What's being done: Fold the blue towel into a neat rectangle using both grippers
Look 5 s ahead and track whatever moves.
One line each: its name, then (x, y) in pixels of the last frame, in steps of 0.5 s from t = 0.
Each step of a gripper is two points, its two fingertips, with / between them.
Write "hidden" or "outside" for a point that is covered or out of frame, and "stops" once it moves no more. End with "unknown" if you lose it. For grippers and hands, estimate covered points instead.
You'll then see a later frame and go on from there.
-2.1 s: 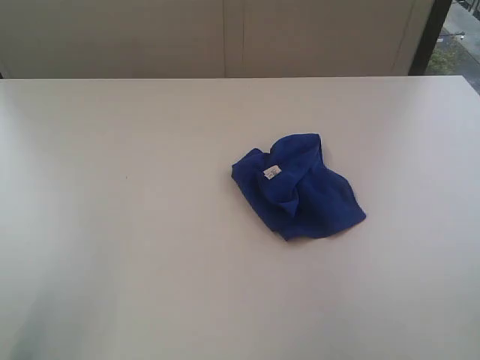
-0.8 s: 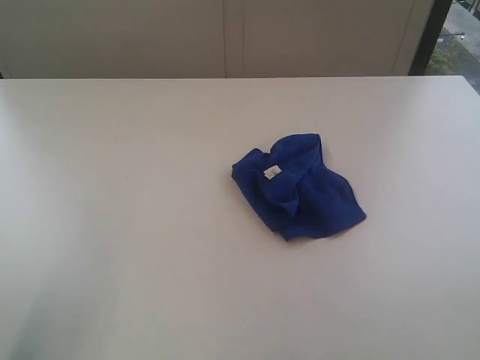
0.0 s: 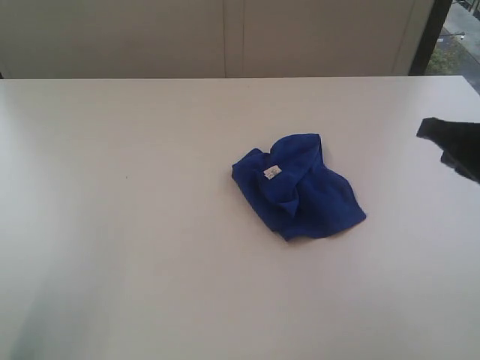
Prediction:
robot's right gripper: (448, 158)/(448, 158) (390, 197)/(390, 197) (375, 214)/(385, 219) (361, 209)/(376, 216) (360, 211)/(374, 218) (349, 218)/(364, 223) (358, 220)/(359, 220) (365, 169)/(365, 169) (350, 215)/(368, 217) (350, 211)/(368, 214) (349, 216)/(367, 218)

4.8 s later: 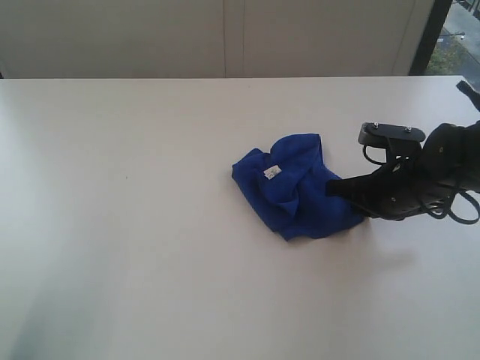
blue towel: (298, 189) (298, 189) (298, 189) (298, 189) (298, 189) (298, 189) (298, 189) (298, 189) (298, 189) (297, 187) (300, 179)
robot's right gripper: (351, 214)/(365, 216) (345, 215)/(369, 219) (339, 220)/(363, 225) (347, 225)/(354, 226) (353, 215)/(353, 215) (356, 185)/(356, 185) (348, 204)/(361, 205) (346, 215)/(366, 214) (346, 214)/(360, 213) (355, 199)/(356, 199) (363, 154)/(364, 154)

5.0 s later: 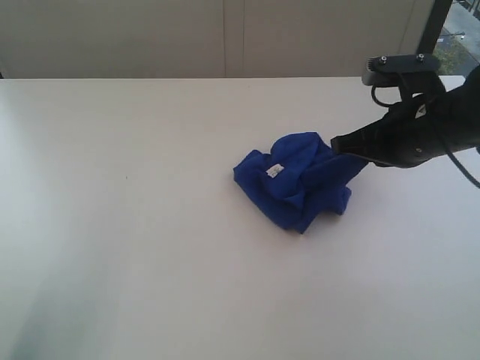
robot's left gripper: outside outside outside outside outside outside (166, 158)/(168, 157) (261, 169)/(263, 169) (253, 185)/(276, 172) (263, 179)/(278, 169) (270, 176)/(272, 175)
robot's right gripper: (363, 154)/(364, 154) (366, 154)/(367, 154) (366, 154)/(367, 154) (366, 154)/(367, 154) (366, 154)/(367, 154) (361, 173)/(362, 173) stops

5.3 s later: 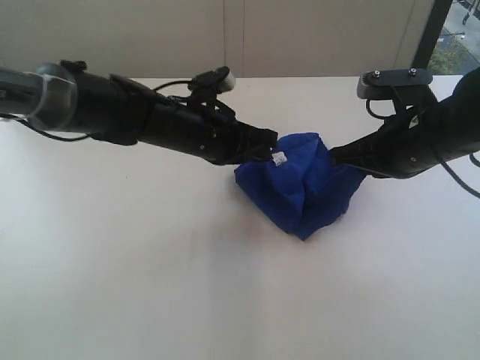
blue towel: (301, 183) (275, 158) (235, 174) (265, 172) (233, 191) (237, 218) (241, 244) (243, 244) (245, 227) (245, 221) (247, 218)
robot's left gripper: (267, 158)/(269, 157) (184, 106)/(187, 107) (107, 55)/(110, 57) (26, 10)/(29, 12) outside outside (51, 137)/(54, 138) (55, 144)/(58, 145) (64, 128)/(67, 129) (73, 133)/(75, 134) (75, 128)/(77, 129)
robot's right gripper: (361, 168)/(362, 168) (380, 132)/(381, 131) (422, 107)/(423, 106) outside outside outside (454, 122)/(455, 121) (450, 132)/(451, 131) (422, 135)/(423, 135) (419, 136)/(419, 136) (415, 134)/(416, 134)

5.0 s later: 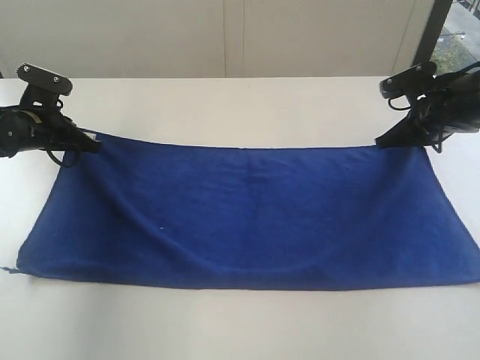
robot's left gripper: (75, 128)/(77, 129) (62, 126)/(90, 132) (48, 122)/(81, 130) (37, 162)/(40, 163) (42, 207)/(45, 207) (40, 235)/(43, 235) (40, 235)/(43, 235) (34, 213)/(37, 212) (47, 264)/(50, 264) (37, 280)/(40, 280) (30, 283)/(33, 283)
robot's right gripper: (415, 134)/(416, 134) (403, 136)/(422, 130) (434, 124)/(460, 121) (456, 155)/(456, 155) (453, 215)/(453, 215) (454, 254)/(454, 254) (472, 274)/(473, 274) (440, 225)/(440, 225) (429, 220)/(429, 220) stops

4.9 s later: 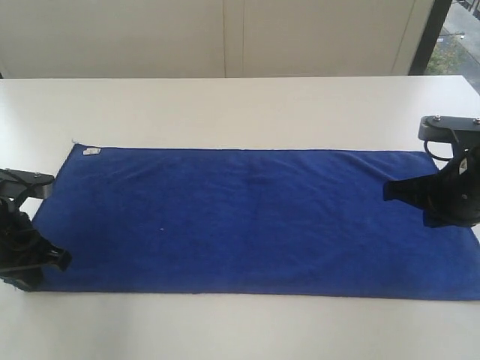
blue towel: (251, 222) (251, 222) (251, 222) (251, 222) (251, 221) (249, 213) (248, 208) stops
robot's left gripper: (30, 283)/(33, 283) (25, 256)/(28, 256) (25, 222)/(28, 222) (68, 162)/(71, 162) (82, 158)/(84, 157) (85, 150)/(87, 149) (79, 135)/(81, 135) (51, 157)/(54, 156) (37, 205)/(40, 205) (43, 214)/(46, 213) (43, 212)/(46, 212)
robot's right gripper: (429, 220)/(429, 220) (431, 214)/(431, 214) (439, 158)/(439, 158) (429, 159)/(429, 159) (417, 158)/(418, 158) (410, 149)/(410, 149) (423, 134)/(423, 134) (455, 165)/(455, 165) (452, 233)/(452, 233) (450, 253)/(450, 253) (455, 259)/(455, 259)

